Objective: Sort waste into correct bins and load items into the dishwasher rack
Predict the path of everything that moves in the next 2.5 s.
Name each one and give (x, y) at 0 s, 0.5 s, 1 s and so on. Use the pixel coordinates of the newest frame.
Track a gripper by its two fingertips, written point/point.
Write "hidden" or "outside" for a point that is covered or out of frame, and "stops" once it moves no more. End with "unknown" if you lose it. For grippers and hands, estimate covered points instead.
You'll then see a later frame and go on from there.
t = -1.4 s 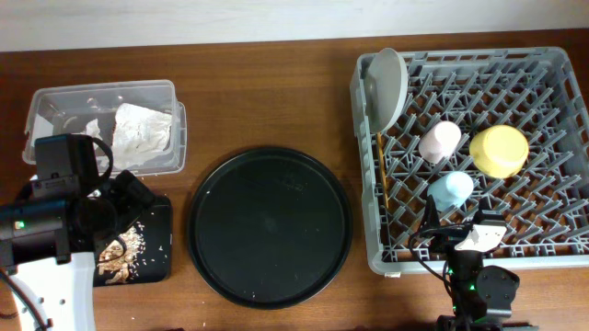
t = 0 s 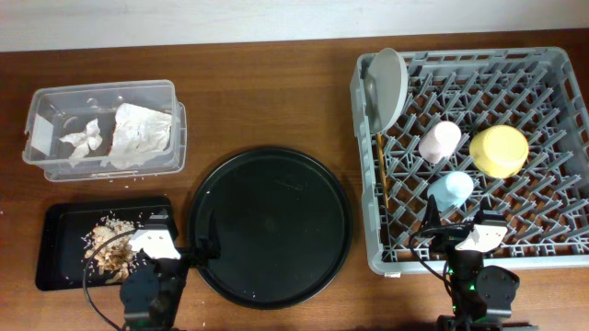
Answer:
robot's left gripper: (167, 211)/(211, 210) (162, 209)/(211, 213) (152, 211)/(202, 211) stops

